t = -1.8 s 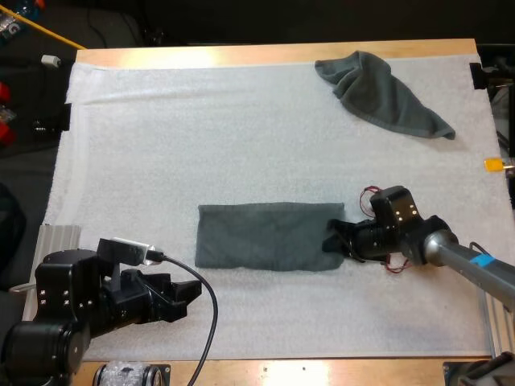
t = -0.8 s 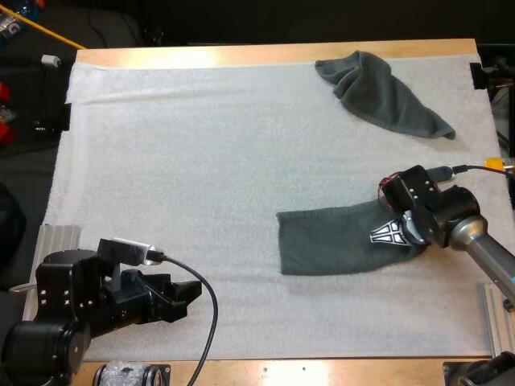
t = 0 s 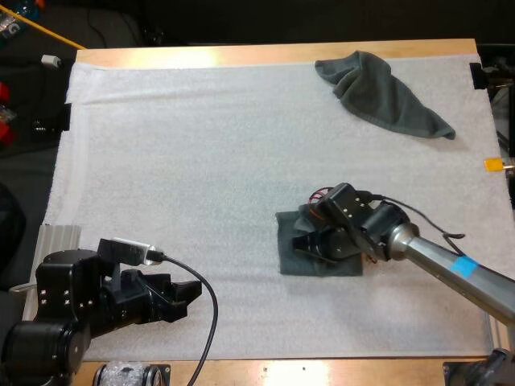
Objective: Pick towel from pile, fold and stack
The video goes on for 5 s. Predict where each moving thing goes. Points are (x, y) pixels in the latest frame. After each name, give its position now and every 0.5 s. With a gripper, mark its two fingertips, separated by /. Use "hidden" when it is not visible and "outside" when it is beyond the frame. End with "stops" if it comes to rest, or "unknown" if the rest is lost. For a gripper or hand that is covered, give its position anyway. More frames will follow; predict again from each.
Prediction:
robot's left gripper: (171, 279)/(199, 280) (171, 279)/(199, 280) (171, 279)/(199, 280) (171, 279)/(199, 280) (171, 279)/(199, 280) (171, 279)/(199, 280) (172, 271)/(199, 273) (179, 259)/(208, 255) (219, 244)/(246, 239) (264, 242)/(291, 236) (274, 248)/(299, 240)
robot's right gripper: (314, 246)/(315, 246) (302, 246)/(304, 245) (276, 244)/(305, 238) (251, 256)/(279, 249) (249, 255)/(276, 244) (295, 250)/(327, 231) (353, 276)/(387, 253) (372, 279)/(409, 257) stops

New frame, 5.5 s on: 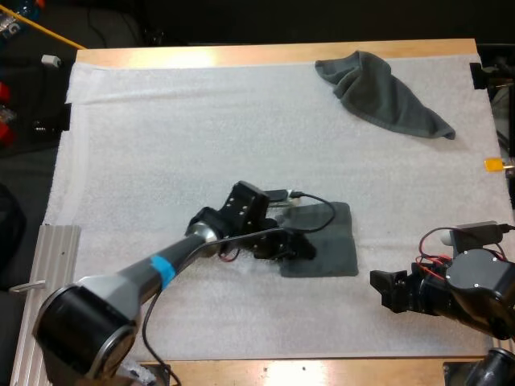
dark gray towel: (317, 240) (306, 245) (272, 244) (203, 236) (145, 229) (132, 231) (127, 232) stops
robot's left gripper: (298, 254)/(325, 248) (315, 257)/(320, 256) (245, 244)/(247, 244) (151, 236)/(153, 235) (124, 232)/(126, 232) (108, 234)/(110, 234) (114, 235)/(126, 233) (85, 226)/(120, 220) (123, 225)/(155, 216) (121, 237)/(153, 230) (108, 234)/(141, 227)

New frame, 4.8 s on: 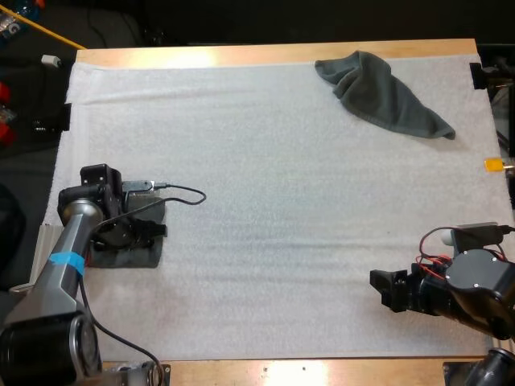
robot's left gripper: (119, 237)/(152, 229) (107, 241)/(138, 228) (125, 234)/(153, 219) (114, 225)/(147, 215) (116, 248)/(153, 244) (114, 264)/(152, 260) (114, 270)/(154, 269) (101, 306)/(144, 309) (100, 338)/(144, 341) (92, 300)/(138, 305) (115, 281)/(155, 285)
robot's right gripper: (372, 278)/(410, 259) (372, 278)/(410, 259) (372, 278)/(410, 259) (376, 271)/(416, 250) (392, 244)/(434, 225) (441, 220)/(488, 211) (478, 227)/outside (499, 267)/outside (497, 297)/outside (489, 272)/outside (469, 269)/outside

